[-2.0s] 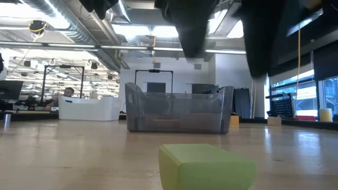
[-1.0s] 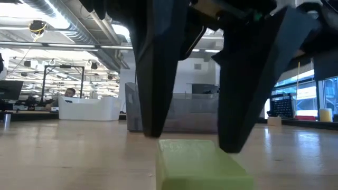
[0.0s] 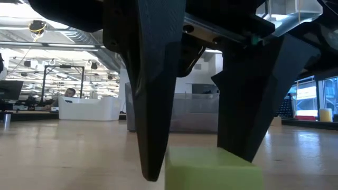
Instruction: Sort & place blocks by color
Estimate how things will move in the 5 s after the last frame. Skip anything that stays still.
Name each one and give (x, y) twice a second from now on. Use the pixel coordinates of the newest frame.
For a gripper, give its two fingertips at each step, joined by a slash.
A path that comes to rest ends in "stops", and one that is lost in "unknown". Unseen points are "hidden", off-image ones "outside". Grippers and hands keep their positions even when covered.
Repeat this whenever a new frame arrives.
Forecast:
green block: (212, 174) (211, 174) (211, 174) (228, 164) (290, 119) hidden hidden hidden hidden hidden hidden
robot's left gripper: (103, 19)/(92, 12) (103, 19)/(92, 12) (103, 19)/(92, 12) (91, 4)/outside (90, 1)/outside (91, 1)/outside (101, 2)/outside (116, 2)/outside (119, 9)/outside (134, 23)/(135, 17) (152, 50)/(158, 45)
robot's right gripper: (151, 174)/(225, 182) (145, 173)/(218, 181) (150, 177)/(228, 188) (162, 181)/(220, 189) (262, 81)/(297, 83) outside outside outside outside outside (293, 34)/(305, 40)

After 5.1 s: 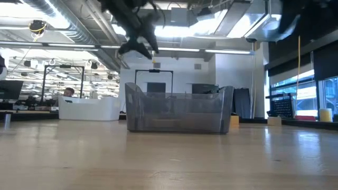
robot's left gripper: (153, 58)/(159, 52) (149, 83)/(156, 79) (145, 86)/(152, 82) (145, 86)/(152, 82) (144, 72)/(151, 70) (146, 79)/(154, 77) (149, 78)/(157, 76) (148, 92)/(160, 90) (147, 106)/(160, 105) stops
robot's right gripper: (279, 34)/(290, 40) (225, 31)/(232, 38) (214, 52)/(221, 56) (210, 60)/(217, 64) stops

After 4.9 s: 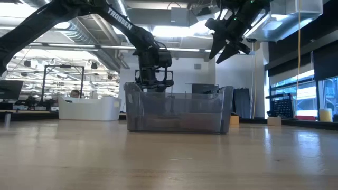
orange rectangular block: hidden hidden hidden hidden hidden hidden hidden hidden hidden (124, 82) (99, 83)
robot's left gripper: (147, 108)/(159, 106) (147, 111)/(159, 109) (148, 121)/(159, 118) (154, 119)/(166, 115) (157, 119)/(164, 116) (150, 120)/(156, 119) (148, 120)/(155, 119) (148, 117)/(154, 116) (147, 97)/(152, 96) (123, 82)/(128, 82) (98, 82)/(103, 84)
robot's right gripper: (209, 59)/(216, 63) (209, 59)/(216, 63) (210, 59)/(216, 63) (210, 59)/(216, 63) (210, 59)/(216, 63) (209, 59)/(216, 63) (210, 59)/(216, 63) (210, 59)/(216, 63) (209, 59)/(216, 63) (204, 54)/(210, 59) (196, 37)/(198, 45)

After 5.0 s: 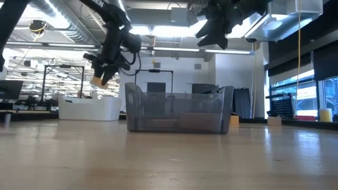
orange rectangular block: (99, 83) (88, 97) (87, 99) (89, 100) hidden hidden hidden hidden hidden hidden hidden
robot's left gripper: (98, 82)/(103, 84) (87, 96)/(92, 98) (85, 99)/(88, 101) (91, 100)/(95, 102) (92, 100)/(95, 102) (90, 102)/(95, 105) (117, 83)/(123, 83) (143, 74)/(148, 70) stops
robot's right gripper: (196, 37)/(198, 45) (195, 37)/(196, 44) (194, 35)/(195, 43) (194, 35)/(195, 43) (194, 35)/(195, 43) (194, 35)/(195, 43) (194, 42)/(199, 49) (214, 76)/(220, 79) (223, 98)/(227, 98) (229, 112)/(232, 112) (231, 116)/(233, 116)

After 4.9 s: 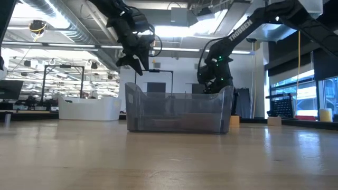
robot's right gripper: (230, 116)/(233, 116) (227, 111)/(229, 111) (228, 115)/(231, 116) (230, 118)/(232, 118) (230, 118)/(232, 118) (226, 116)/(226, 116) (219, 116)/(219, 116) (218, 116)/(217, 116) (224, 115)/(224, 115) (226, 114)/(226, 114) (228, 114)/(228, 114)

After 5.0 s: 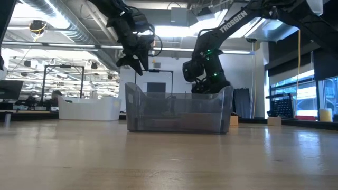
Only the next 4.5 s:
orange triangular block: (231, 120) (230, 120) (229, 121) (229, 121) (229, 121) (229, 121) (229, 121) (229, 122) hidden (190, 81)
robot's left gripper: (143, 74)/(148, 70) (143, 74)/(148, 70) (143, 74)/(148, 70) (143, 74)/(148, 70) (143, 74)/(148, 70) (143, 74)/(148, 70) (143, 74)/(148, 70) (143, 74)/(148, 70) (142, 75)/(145, 71) (152, 70)/(149, 69)
robot's right gripper: (228, 114)/(228, 114) (224, 115)/(225, 115) (225, 115)/(225, 115) (224, 115)/(224, 115) (223, 116)/(222, 115) (225, 115)/(225, 115) (225, 116)/(225, 116) (233, 127)/(232, 126) (217, 118)/(217, 118) (191, 81)/(191, 84)

